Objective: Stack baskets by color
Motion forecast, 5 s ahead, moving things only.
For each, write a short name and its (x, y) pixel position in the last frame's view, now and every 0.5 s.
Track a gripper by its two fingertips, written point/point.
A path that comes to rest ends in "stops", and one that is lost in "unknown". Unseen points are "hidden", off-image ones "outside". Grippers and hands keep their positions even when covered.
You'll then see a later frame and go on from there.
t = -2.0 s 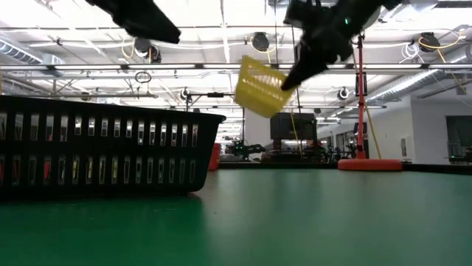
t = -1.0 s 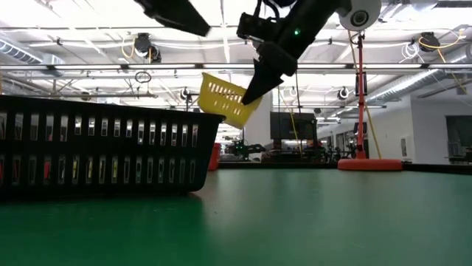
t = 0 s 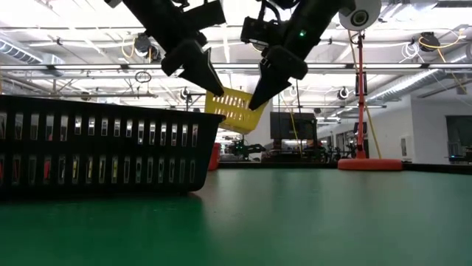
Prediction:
yellow plastic basket: (235, 109) (234, 108) (227, 100) (217, 86) (206, 73) (168, 59) (133, 52) (121, 73) (109, 95) (101, 115) (100, 129)
robot's left gripper: (222, 93)/(222, 96) (229, 89)/(229, 94) (234, 99)/(234, 101) (231, 101)/(231, 101) (214, 68)/(214, 68) (160, 49)/(159, 49) (134, 46)/(134, 46) (120, 86)/(120, 87) (103, 112)/(103, 112) (104, 122)/(104, 122) (105, 126)/(104, 127)
robot's right gripper: (252, 106)/(252, 106) (247, 101)/(247, 101) (248, 102)/(248, 102) (250, 96)/(249, 92) (290, 66)/(286, 64) (326, 74)/(313, 70) (333, 72)/(319, 67) (316, 69)/(305, 59) (308, 67)/(300, 57) stops

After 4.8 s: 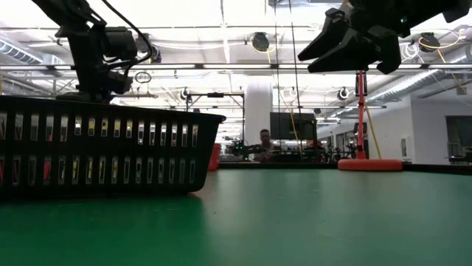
yellow plastic basket: (100, 127) (100, 131) (99, 141) (98, 154) stops
robot's left gripper: (105, 126)/(105, 126) (103, 126)/(102, 127) (100, 123)/(94, 127) (114, 114)/(111, 117) (120, 113)/(120, 115) (129, 106)/(129, 106) (93, 82)/(92, 81) (40, 46)/(24, 39) (24, 56)/outside outside (27, 97)/outside
robot's right gripper: (309, 68)/(300, 58) (309, 68)/(300, 58) (309, 68)/(300, 58) (309, 68)/(300, 58) (308, 66)/(299, 57) (298, 45)/(295, 44) (301, 46)/(295, 49) (305, 49)/(297, 53) (315, 48)/(303, 51) stops

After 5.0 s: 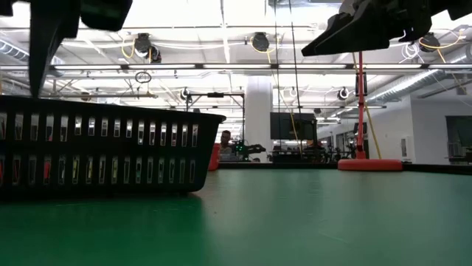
black plastic basket: (99, 147) (99, 147) (130, 145) (159, 129) (188, 90) (198, 67) (187, 74) (172, 89) (158, 92) (157, 96) (154, 99)
robot's left gripper: (27, 97)/outside outside (25, 130)/(13, 131) (70, 124)/(65, 125) (133, 78)/(131, 78) (172, 51)/(171, 51) (184, 66)/(183, 66) (171, 82)/(170, 83) (159, 85)/(159, 86) (158, 89)/(158, 89) (156, 91)/(156, 92)

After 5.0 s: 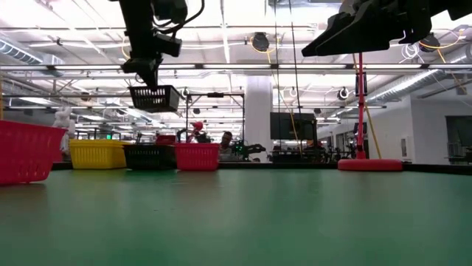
black plastic basket: (154, 99) (154, 115) (153, 125) (152, 135) (151, 141) (150, 143) (150, 143) (149, 149) (149, 154) stops
robot's left gripper: (156, 91)/(156, 92) (156, 107)/(156, 107) (152, 128)/(152, 129) (153, 131)/(153, 132) (154, 128)/(151, 133) (157, 121)/(154, 129) (155, 124)/(155, 125) (148, 135)/(148, 135) (152, 125)/(152, 126) (135, 88)/(134, 88) outside

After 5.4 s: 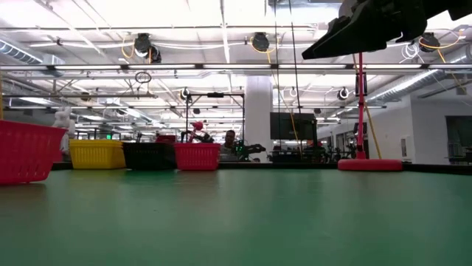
red plastic basket: (16, 151) (16, 151) (24, 150) (99, 102) (174, 54) (211, 72) (228, 72) (237, 64) (246, 86) (246, 92) (258, 90)
robot's left gripper: outside outside outside outside (134, 51)/(133, 51) (193, 68)/(193, 69) (223, 69)/(223, 70) (231, 61)/(231, 61) (239, 85)/(239, 86) (233, 93)/(232, 95) (245, 91)/(245, 92)
robot's right gripper: (315, 54)/(305, 56) (317, 56)/(305, 58) (317, 56)/(305, 57) (312, 45)/(302, 49) (312, 17)/(301, 26) outside (265, 31)/(269, 23) (262, 37)/(265, 29) (273, 69)/(271, 57) (289, 83)/(281, 68) (287, 77)/(278, 64)

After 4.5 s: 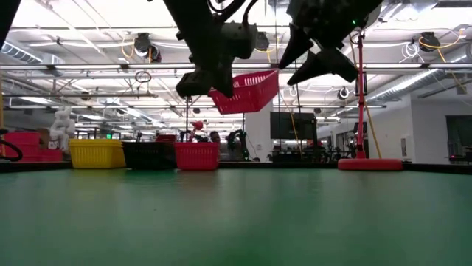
red plastic basket: (246, 92) (258, 90) (269, 91) (271, 93) (270, 95) (272, 95) (283, 91) (293, 85) (293, 87) (295, 90) (297, 93)
robot's left gripper: (233, 93)/(232, 95) (245, 91)/(245, 92) (247, 89)/(246, 90) (242, 64)/(241, 74) (230, 29)/(235, 32) (239, 35)/(245, 35) (254, 23)/(270, 18) (268, 30)/(282, 21) (279, 48)/(300, 40) (277, 64)/(292, 63) (271, 66)/(288, 65)
robot's right gripper: (289, 83)/(281, 68) (287, 77)/(278, 64) (290, 79)/(289, 78) (299, 86)/(298, 86) (286, 84)/(286, 85) (273, 78)/(274, 78) (284, 76)/(285, 76) (294, 76)/(294, 76) (295, 78)/(295, 78) (298, 84)/(298, 84) (298, 84)/(298, 84)

